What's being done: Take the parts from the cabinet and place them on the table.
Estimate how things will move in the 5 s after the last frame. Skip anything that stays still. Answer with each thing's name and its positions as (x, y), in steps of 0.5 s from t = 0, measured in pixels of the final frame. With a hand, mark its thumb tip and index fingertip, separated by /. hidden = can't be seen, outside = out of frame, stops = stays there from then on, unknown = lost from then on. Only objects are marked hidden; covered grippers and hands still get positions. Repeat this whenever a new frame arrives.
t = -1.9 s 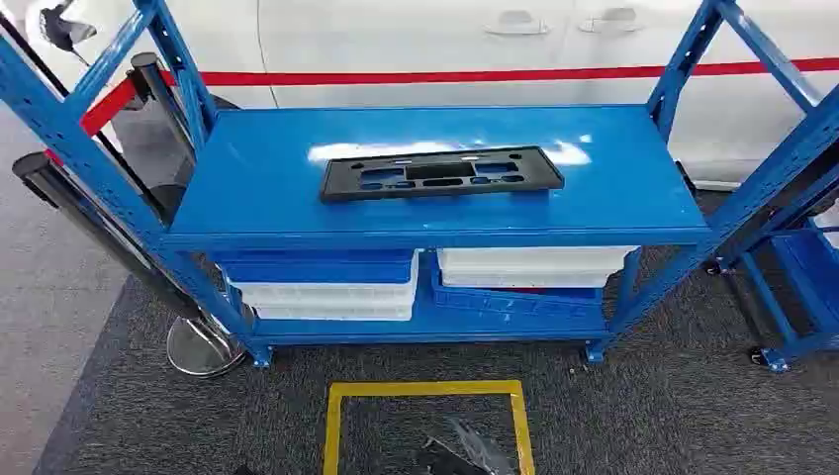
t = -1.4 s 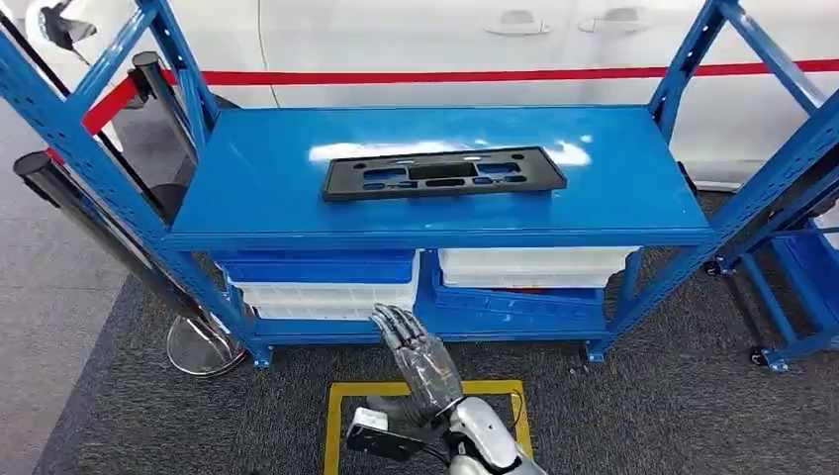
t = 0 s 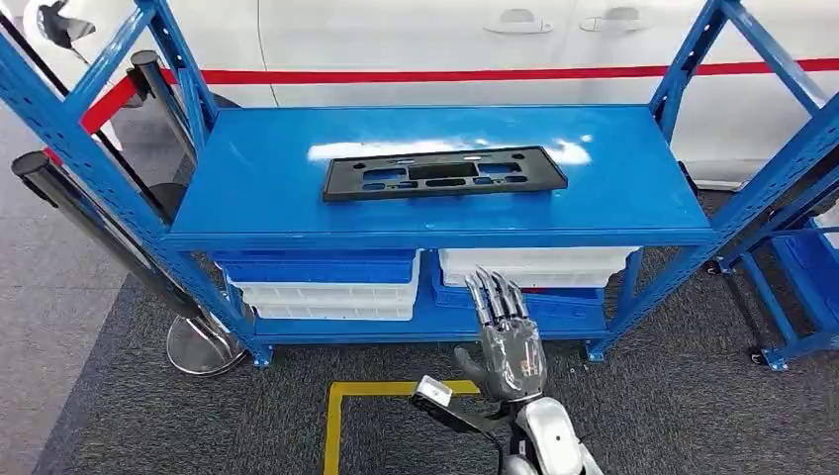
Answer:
black license plate bracket: (444, 173) (448, 189) (428, 229) (425, 279) (420, 306) (417, 308) (417, 305) (415, 303) (421, 288) (453, 224) (497, 191)
right robot hand: (458, 349)/(467, 277) (458, 364)/(467, 291) (460, 370)/(469, 296) (451, 369)/(464, 293) (446, 382)/(458, 305) (444, 376)/(452, 298) (446, 337)/(451, 262) (443, 327)/(445, 260) (455, 314)/(457, 276) (492, 275)/(501, 241) (525, 256)/(540, 228)

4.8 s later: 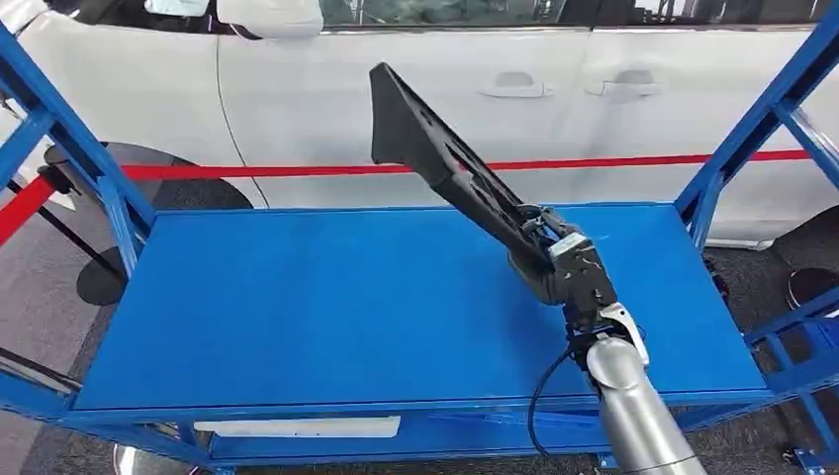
black license plate bracket: (472, 185) (535, 200) (599, 215) (662, 230) (672, 251) (689, 305) (688, 358) (676, 397) (636, 429) (574, 442) (555, 436)
right robot hand: (515, 252)/(527, 220) (540, 263)/(560, 241) (564, 275)/(593, 261) (589, 286)/(627, 281) (588, 301)/(627, 296) (595, 333)/(639, 327) (605, 384)/(648, 372) (615, 438)/(653, 418) (599, 445)/(622, 409) (558, 415)/(563, 361) (548, 432)/(553, 378)

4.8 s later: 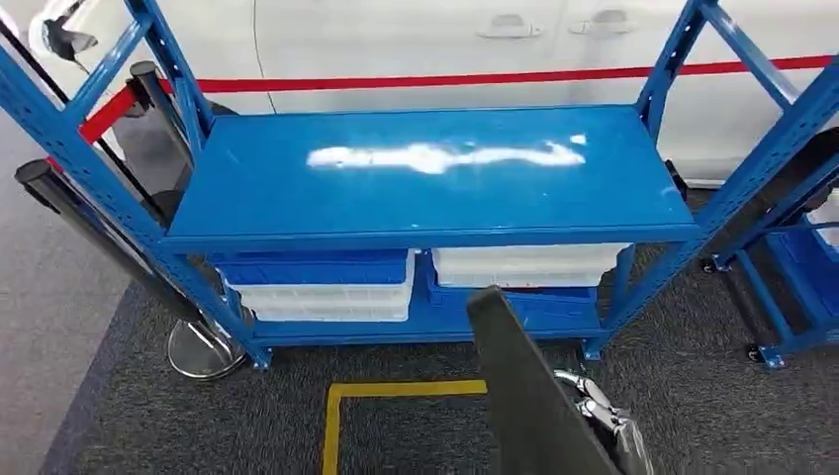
black license plate bracket: (553, 440) (557, 430) (561, 421) (565, 412) (574, 403) (582, 393) (586, 388) (589, 386) (586, 396) (558, 398) (629, 374)
right robot hand: (545, 426)/(551, 373) (552, 439)/(558, 386) (558, 452)/(565, 399) (564, 459)/(571, 407) (564, 444)/(572, 393) (565, 432)/(575, 382) (567, 427)/(578, 376) (569, 425)/(579, 374) (566, 433)/(577, 382) (564, 433)/(574, 381) (623, 413)/(632, 361)

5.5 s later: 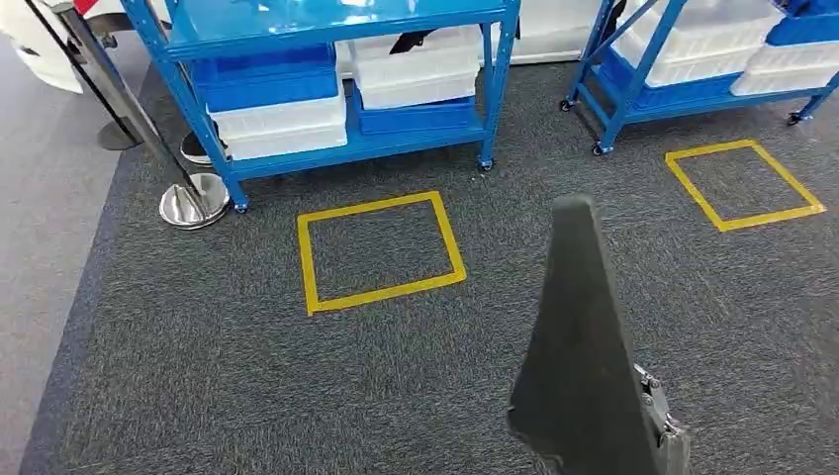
black license plate bracket: (583, 381) (572, 381) (570, 373) (561, 369) (552, 365) (549, 365) (547, 365) (524, 360) (527, 353) (548, 352) (569, 350)
right robot hand: (603, 420)/(611, 366) (600, 415)/(610, 360) (599, 412)/(608, 356) (598, 409)/(607, 354) (590, 407)/(599, 352) (591, 407)/(600, 352) (591, 408)/(602, 353) (591, 411)/(604, 354) (586, 413)/(602, 350) (599, 413)/(616, 347) (612, 413)/(631, 344)

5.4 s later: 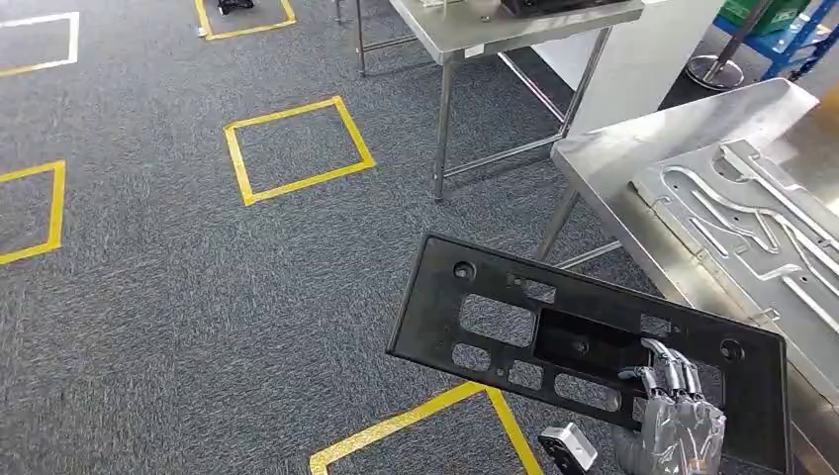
black license plate bracket: (586, 349) (576, 341) (576, 340) (579, 340) (575, 349) (572, 350) stops
right robot hand: (623, 413)/(642, 341) (624, 413)/(644, 338) (630, 416)/(652, 342) (636, 419)/(657, 345) (636, 423)/(654, 352) (645, 423)/(665, 355) (651, 420)/(672, 354) (648, 419)/(669, 353) (649, 420)/(670, 354) (652, 419)/(673, 353) (646, 422)/(666, 356)

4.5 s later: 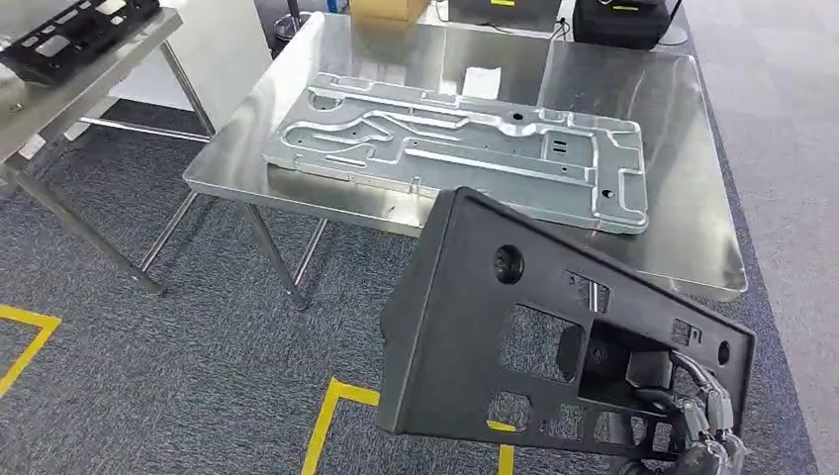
black license plate bracket: (573, 344) (567, 347) (559, 351) (554, 358) (614, 369) (671, 357) (676, 334) (687, 253) (641, 220) (560, 199) (478, 202)
right robot hand: (652, 419)/(673, 353) (646, 422)/(666, 356) (630, 420)/(649, 353) (616, 421)/(632, 357) (649, 415)/(666, 368) (689, 391)/(709, 357) (691, 366)/(714, 330) (721, 285)/(738, 252) (657, 244)/(671, 211) (568, 219)/(578, 185) (492, 219)/(498, 184)

